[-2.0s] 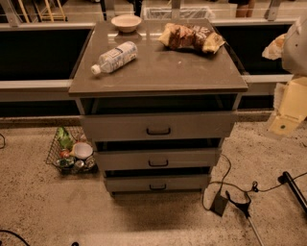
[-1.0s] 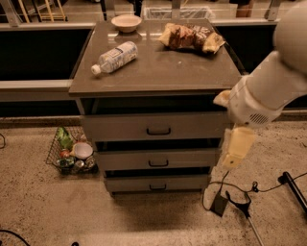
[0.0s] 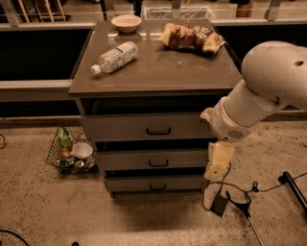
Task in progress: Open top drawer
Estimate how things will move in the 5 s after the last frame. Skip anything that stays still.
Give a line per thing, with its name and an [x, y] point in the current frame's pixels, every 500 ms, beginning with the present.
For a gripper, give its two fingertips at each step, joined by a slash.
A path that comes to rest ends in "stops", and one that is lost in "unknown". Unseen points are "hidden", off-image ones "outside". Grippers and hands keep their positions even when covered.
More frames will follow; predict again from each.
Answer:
grey top drawer with black handle: [158, 117] [158, 117] [158, 117] [158, 117] [158, 117] [158, 117] [158, 117] [159, 118] [159, 120] [159, 124] [159, 127]
robot gripper with yellow fingers: [201, 116]/[211, 179] [197, 120]/[206, 173] [195, 121]/[204, 172] [195, 117]/[205, 168] [194, 107]/[206, 156] [194, 101]/[206, 148] [192, 102]/[203, 146] [192, 112]/[198, 141] [192, 119]/[196, 140] [192, 125]/[197, 142] [193, 130]/[197, 145]

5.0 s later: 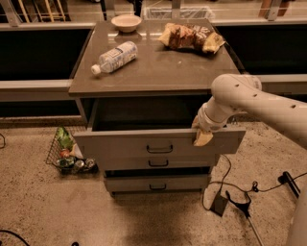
grey top drawer with black handle: [159, 127] [160, 129] [160, 130] [160, 131] [160, 131] [160, 131] [160, 131] [160, 137] [161, 148] [161, 150] [162, 152]
robot gripper with yellow fingers: [193, 130]/[197, 145] [193, 133]/[197, 149] [193, 135]/[198, 152] [192, 135]/[198, 154] [188, 132]/[199, 160] [188, 132]/[201, 168] [188, 132]/[203, 175] [190, 143]/[202, 173] [195, 161]/[203, 175] [195, 164]/[203, 178] [196, 167]/[204, 182]

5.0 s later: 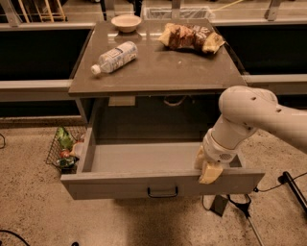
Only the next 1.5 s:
robot gripper with yellow fingers: [196, 167]/[204, 182] [196, 167]/[204, 183] [200, 154]/[213, 188] [204, 141]/[223, 194]

